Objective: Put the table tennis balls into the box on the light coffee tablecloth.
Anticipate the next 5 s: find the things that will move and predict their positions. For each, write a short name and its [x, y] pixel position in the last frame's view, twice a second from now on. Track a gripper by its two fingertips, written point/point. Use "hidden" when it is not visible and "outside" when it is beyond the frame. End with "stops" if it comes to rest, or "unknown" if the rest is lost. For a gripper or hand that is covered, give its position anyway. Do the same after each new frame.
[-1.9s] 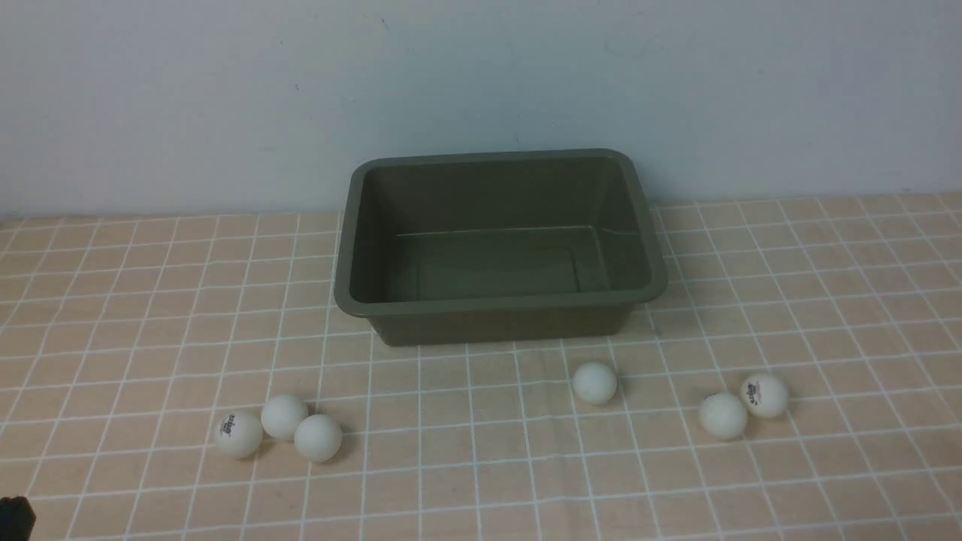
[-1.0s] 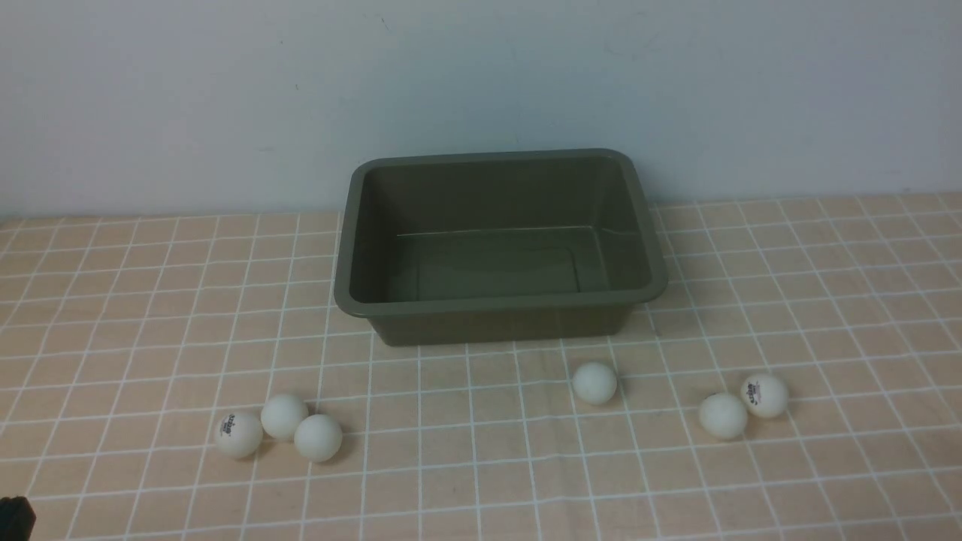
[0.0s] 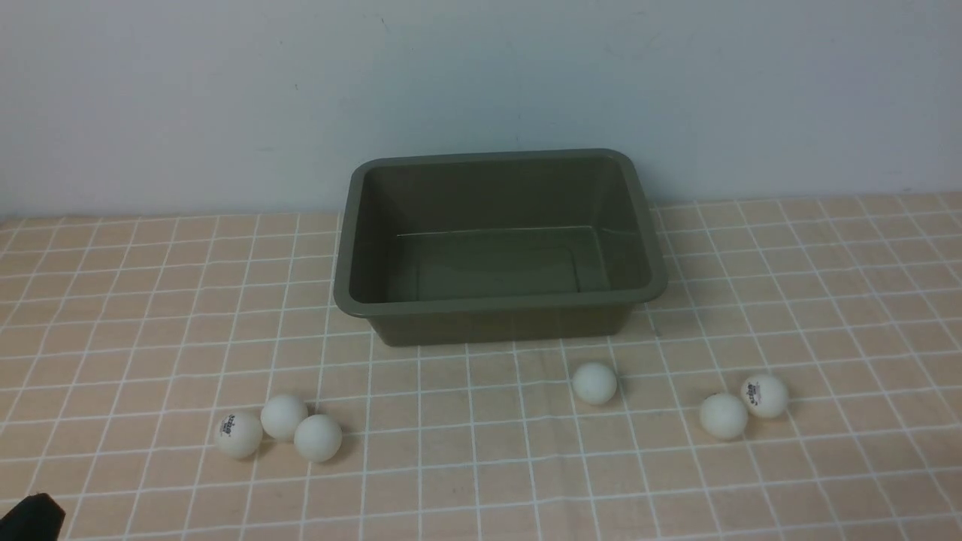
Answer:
robot's left gripper: [48, 512]/[48, 512] [67, 501]/[67, 501] outside [173, 411]/[173, 411] [131, 412]/[131, 412] [157, 420]/[161, 420] [190, 362]/[232, 385] [208, 387]/[248, 432] [217, 410]/[254, 453] [233, 413]/[267, 448] [217, 399]/[240, 426]
robot's right gripper: outside outside outside [884, 430]/[884, 430] [887, 403]/[887, 403] [840, 332]/[841, 332] [828, 339]/[829, 339] [827, 341]/[827, 341] [820, 338]/[820, 338] stops

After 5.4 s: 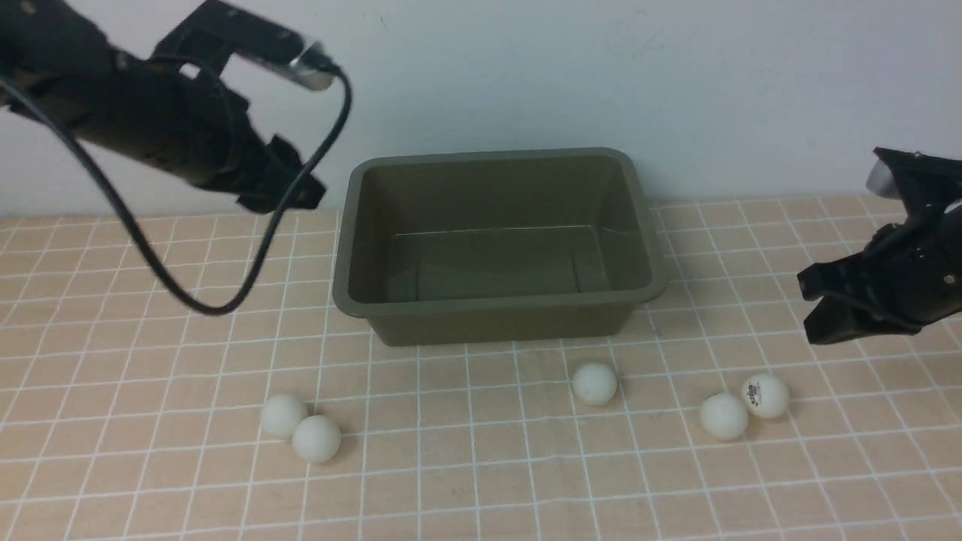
white table tennis ball: hidden hidden [457, 270] [476, 285] [507, 295] [522, 277] [525, 259] [518, 249] [508, 248] [503, 253] [501, 259]
white table tennis ball: [765, 395] [765, 395] [765, 395] [769, 394] [769, 327] [638, 234] [561, 220] [551, 233] [549, 230] [540, 264] [519, 284]
white table tennis ball: [284, 416] [284, 416] [284, 416] [284, 416] [284, 416] [284, 416] [284, 416] [284, 416] [280, 417] [270, 395] hidden
robot's left gripper: [272, 181]/[306, 201] [441, 189]/[467, 208] [440, 214]/[468, 237] [427, 170]/[456, 196] [243, 93]/[288, 109] [212, 343]/[251, 357] [253, 364]/[289, 378] [264, 391]/[300, 402] [262, 414]/[297, 425] [268, 410]/[297, 418] [229, 304]/[264, 313]
robot's right gripper: [813, 335]/[817, 335] [772, 367]/[816, 375] [754, 374]/[809, 386] [735, 384]/[783, 400] [743, 338]/[777, 346] [594, 192]/[628, 189] [530, 228]/[561, 224] [527, 230]/[557, 226] [524, 227]/[555, 222] [517, 245]/[548, 240] [521, 225]/[560, 220]

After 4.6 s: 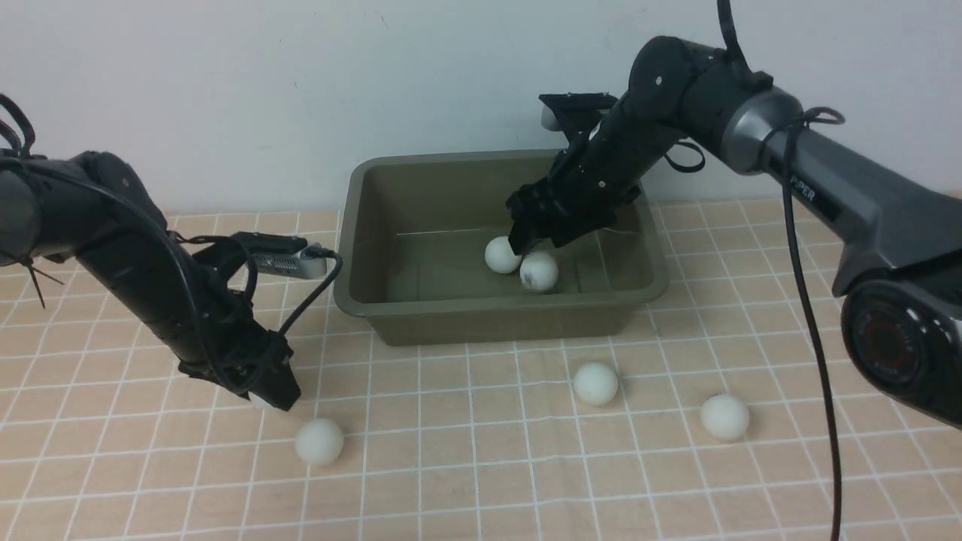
white table tennis ball: [538, 272] [514, 287] [490, 292] [475, 287] [510, 293] [541, 292] [529, 280] [520, 281] [511, 286] [498, 290] [485, 289]
white table tennis ball: [268, 389] hidden [430, 225] [437, 242] [401, 270] [407, 274] [409, 289] [409, 292] [409, 284] stops
white table tennis ball: [723, 416] [723, 416] [723, 416] [723, 416] [723, 416] [731, 416] [696, 261] [565, 195] [553, 228] [548, 231] [530, 265]
robot's left gripper: [264, 396]/[294, 404] [260, 265]/[294, 275] [420, 213]/[453, 227] [433, 237]/[463, 251] [430, 227]/[471, 249] [357, 113]/[404, 134] [258, 327]/[305, 353] [276, 383]/[319, 413] [282, 418]/[322, 447] [277, 439]/[309, 460] [240, 322]/[278, 341]
robot's right gripper: [515, 245]/[549, 240] [549, 172]/[590, 167] [765, 180]/[817, 173] [749, 414]/[797, 397] [710, 397]/[757, 383] [705, 423]/[741, 412] [667, 267]/[703, 257] [539, 199]/[571, 190] [529, 233]/[559, 224] [522, 233]/[552, 224] [519, 236]/[558, 224]

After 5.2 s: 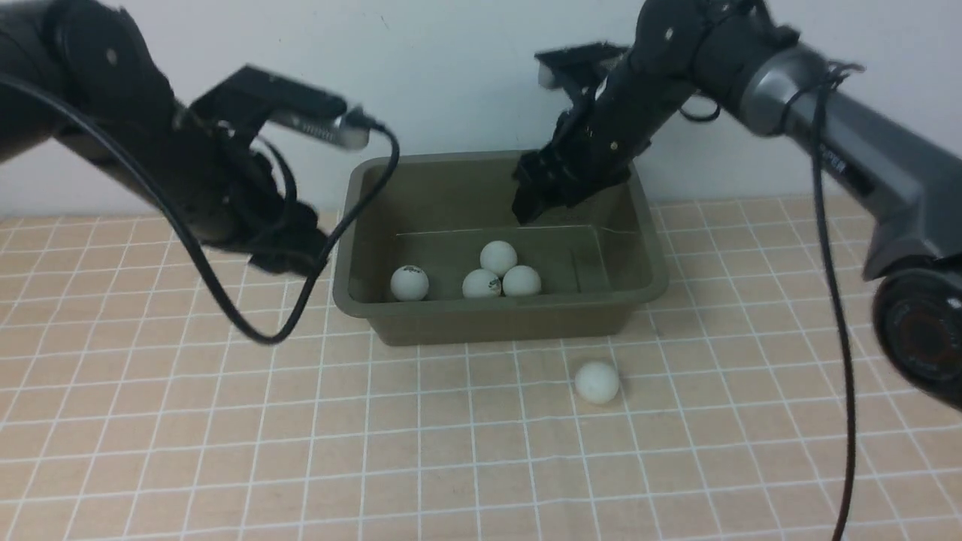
white table tennis ball: [522, 284] [513, 288] [520, 289] [571, 288] [591, 273] [586, 250] [589, 245] [588, 257] [586, 268] [585, 265] [586, 255]
white table tennis ball: hidden hidden hidden [433, 300] [449, 312] [457, 310] [455, 310] [452, 310] [451, 310] [451, 310] hidden
white table tennis ball: [595, 383] [595, 383] [595, 383] [595, 383] [595, 383] hidden hidden hidden hidden [531, 243] [547, 251]
robot's left gripper: [276, 253]/[314, 271] [390, 222]/[421, 238] [430, 241]/[458, 257] [425, 236]/[464, 259] [299, 48]/[339, 63] outside outside outside outside outside outside
robot's right gripper: [520, 213]/[561, 200] [697, 154]/[752, 130] [746, 456]/[796, 427] [666, 403]/[716, 375] [606, 406]/[657, 386] [580, 391]/[629, 374] [565, 384]/[609, 367] [561, 391]/[594, 377] [524, 382]/[560, 363] [530, 211]/[564, 198] [508, 241]/[543, 225]

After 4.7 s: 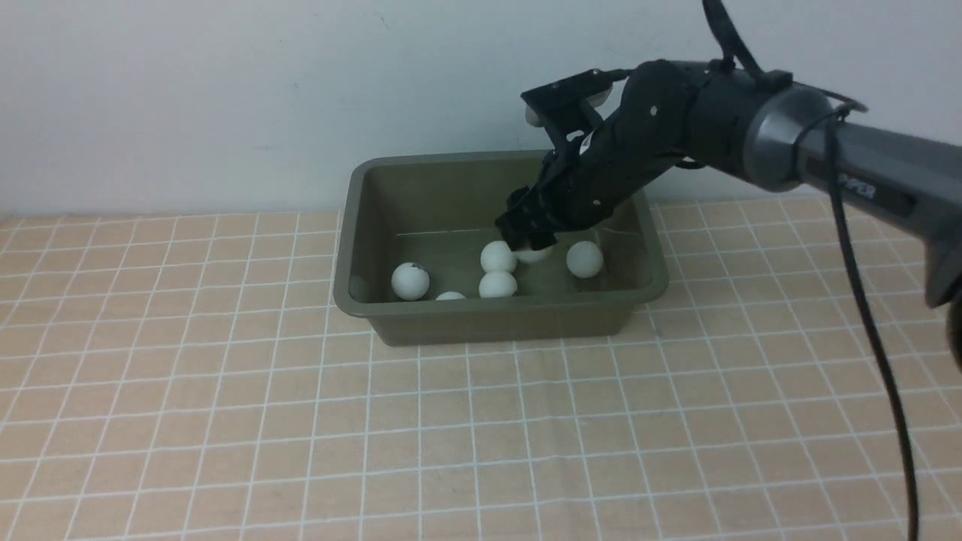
white table tennis ball: [498, 289] [472, 277] [453, 268] [458, 277] [467, 289] [473, 293] stops
white table tennis ball: [531, 243] [562, 258] [586, 270] stops
robot's left gripper: outside outside outside outside [3, 423]/[3, 423] [2, 422]/[2, 422] [2, 423]/[2, 423] [2, 423]/[2, 423] [2, 423]/[2, 423] [3, 423]/[3, 423] [40, 475]/[40, 475]
robot's right gripper: [512, 238]/[547, 223] [506, 219]/[539, 205] outside outside [955, 299]/[956, 299] [943, 373]/[943, 373] [932, 393]/[932, 393] outside outside outside outside

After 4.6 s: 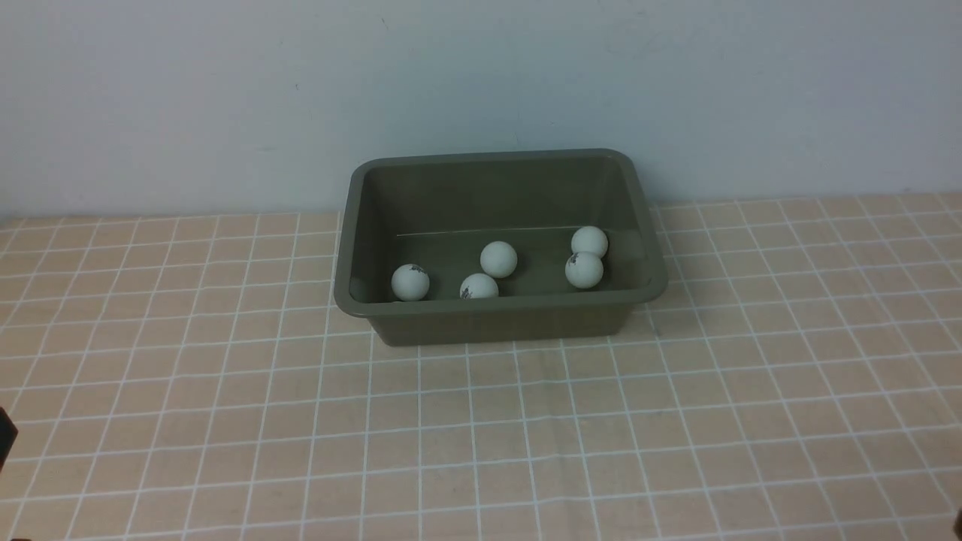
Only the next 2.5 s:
robot's left gripper: [3, 423]/[3, 423] [56, 505]/[56, 505] [28, 513]/[28, 513] stops

